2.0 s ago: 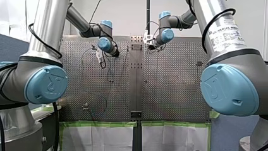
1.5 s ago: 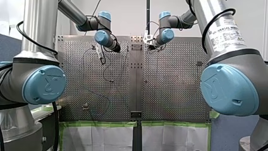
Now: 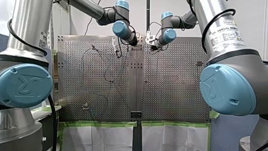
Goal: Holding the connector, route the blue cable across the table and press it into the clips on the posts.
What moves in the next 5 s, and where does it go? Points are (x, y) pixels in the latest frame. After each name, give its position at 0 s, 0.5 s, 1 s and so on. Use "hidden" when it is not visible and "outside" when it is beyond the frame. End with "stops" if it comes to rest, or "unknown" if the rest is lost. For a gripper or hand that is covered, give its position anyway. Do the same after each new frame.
robot's left gripper: (135, 41) (136, 45) (134, 42) (136, 45) (136, 45) (136, 44) (139, 46) (136, 48) (136, 49) (135, 49) (134, 52)

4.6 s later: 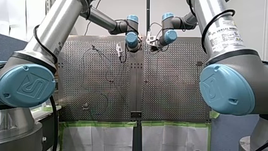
blue cable with connector: (108, 74) (108, 74) (109, 75) (109, 76) (110, 76) (110, 77) (111, 77) stops
robot's left gripper: (135, 49) (133, 53) (135, 59) (135, 64) (137, 79) (138, 82) (141, 82) (141, 85) (140, 85) (138, 82) (137, 84)
robot's right gripper: (152, 48) (152, 51) (153, 60) (154, 68) (154, 72) (155, 73) (157, 79) (159, 80) (161, 80) (164, 81) (165, 80)

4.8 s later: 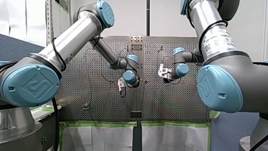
robot's left gripper: (137, 83) (139, 81) (141, 79) (147, 78) (153, 76) (156, 83) (156, 82) (156, 83) (158, 86) (158, 85) (158, 82)
robot's right gripper: (165, 80) (165, 80) (166, 81) (169, 81) (172, 81) (172, 81) (172, 81) (171, 80) (172, 80) (172, 80) (172, 75)

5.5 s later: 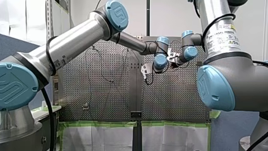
blue cable with connector: (116, 76) (117, 75) (119, 74) (120, 73) stops
robot's left gripper: (158, 69) (156, 63) (156, 56) (157, 51) (157, 52) (156, 51) (153, 52) (155, 51) (156, 53) (157, 54) (157, 48)
robot's right gripper: (172, 65) (171, 57) (173, 50) (173, 47) (172, 46) (172, 43) (173, 46) stops

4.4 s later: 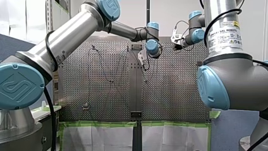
robot's left gripper: (156, 54) (158, 48) (154, 46) (145, 42) (136, 37) (140, 37) (140, 47) (138, 54) (136, 60) (134, 65) (131, 71)

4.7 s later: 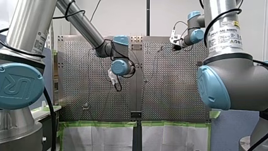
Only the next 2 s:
robot's left gripper: (133, 68) (129, 73) (127, 75) stops

